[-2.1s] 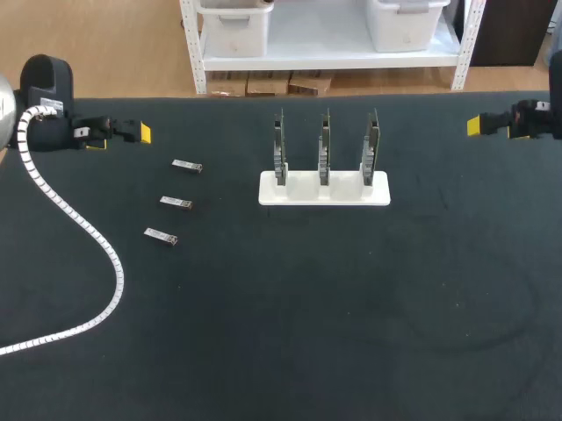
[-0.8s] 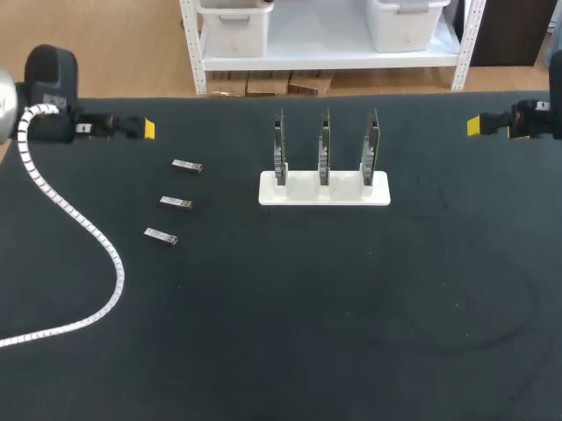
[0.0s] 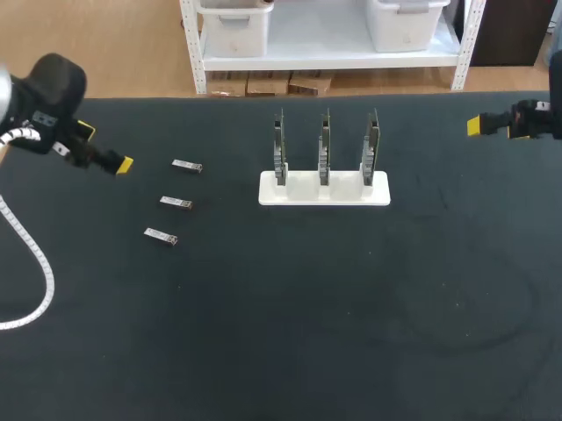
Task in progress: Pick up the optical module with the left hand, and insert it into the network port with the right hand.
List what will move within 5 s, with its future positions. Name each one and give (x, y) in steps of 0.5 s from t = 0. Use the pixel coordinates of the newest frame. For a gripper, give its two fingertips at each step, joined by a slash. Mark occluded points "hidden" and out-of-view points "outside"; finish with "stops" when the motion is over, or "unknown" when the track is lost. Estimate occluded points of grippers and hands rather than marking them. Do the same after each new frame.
robot's left gripper: (91, 135)/(125, 165) (93, 135)/(127, 164) (104, 144)/(134, 179) (111, 154)/(121, 203) (121, 166)/(120, 214) (131, 164)/(130, 210) (129, 165)/(128, 211) (146, 185)/(122, 230) (147, 190)/(128, 232) (161, 197)/(143, 240) (154, 205)/(135, 245)

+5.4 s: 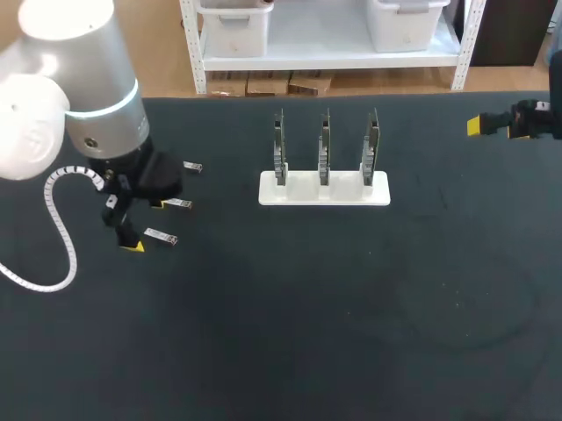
robot's left gripper: (158, 207)/(139, 247) (157, 206)/(140, 245) (161, 207)/(136, 244) (153, 209)/(127, 247) (160, 212)/(135, 249) (159, 209)/(136, 245) (155, 211)/(133, 246) (159, 214)/(137, 248) (159, 216)/(138, 250) (159, 214)/(140, 247) (155, 211)/(136, 244)

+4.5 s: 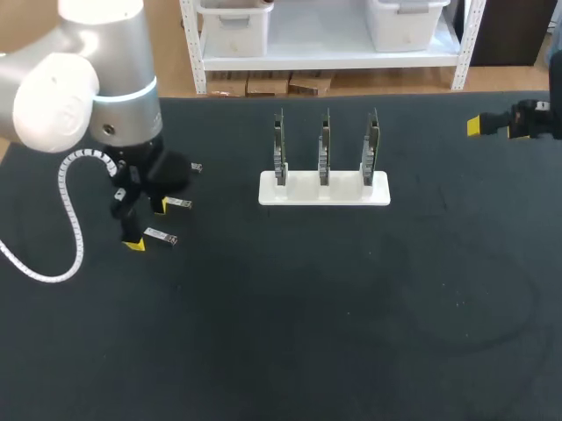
small silver optical module: (161, 236) (161, 236) (161, 236) (161, 236) (161, 236) (161, 236) (161, 236) (161, 236) (161, 237) (168, 230) (177, 205)
robot's left gripper: (159, 214)/(140, 247) (155, 211)/(136, 244) (156, 220)/(136, 255) (161, 215)/(141, 251) (160, 216)/(140, 251) (161, 218)/(142, 254) (160, 217)/(142, 253) (159, 215)/(141, 251) (154, 226)/(145, 244) (151, 231)/(149, 236) (157, 213)/(155, 219)

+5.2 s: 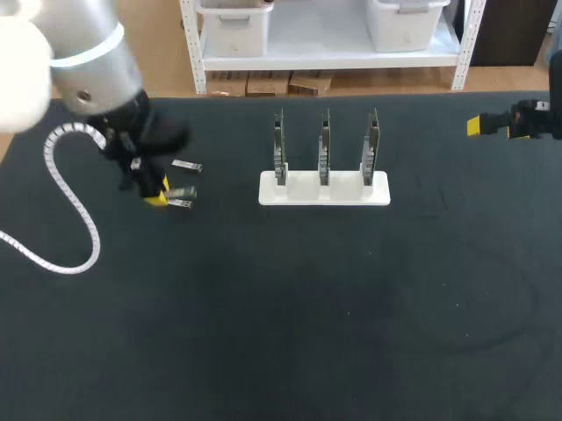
small silver optical module: (180, 193) (194, 153) (197, 148) (206, 139) (226, 125) (246, 111) (262, 104) (268, 104) (269, 103) (269, 103) (273, 94)
robot's left gripper: (163, 198)/(162, 203) (180, 161)/(178, 166) (186, 151)/(184, 157) (185, 152)/(184, 158) (207, 119)/(205, 125) (228, 113)/(227, 119) (257, 120)/(256, 126) (262, 115)/(260, 121) (262, 115)/(260, 121) (262, 115)/(260, 121) (264, 111)/(262, 117)

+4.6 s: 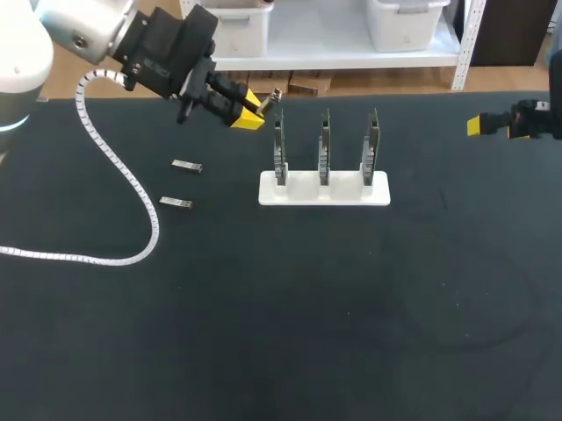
small silver optical module: (269, 103) (274, 91) (279, 85) (282, 83) (283, 84) (292, 83) (290, 78) (285, 75) (277, 79) stops
robot's left gripper: (262, 115)/(260, 121) (266, 108)/(265, 114) (270, 99)/(270, 105) (280, 97)/(280, 102) (279, 102)/(280, 107) (288, 100)/(288, 105) (289, 93)/(289, 98) (287, 92)/(287, 97) (276, 97)/(276, 101) (283, 94)/(283, 99) (281, 94)/(281, 99)

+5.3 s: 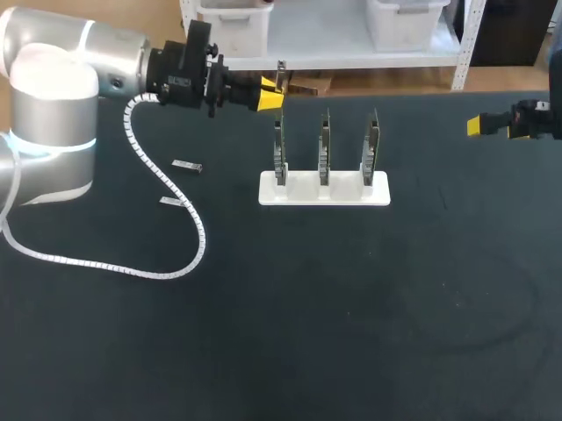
robot's right gripper: (471, 130)/(509, 133) (437, 121)/(470, 107) (425, 92)/(448, 64) (382, 81)/(397, 51) (352, 70)/(356, 40) (319, 69)/(320, 38) (318, 67)/(319, 37) (304, 81)/(304, 49) (287, 85)/(288, 48) (284, 86)/(283, 48) (278, 87)/(275, 51)

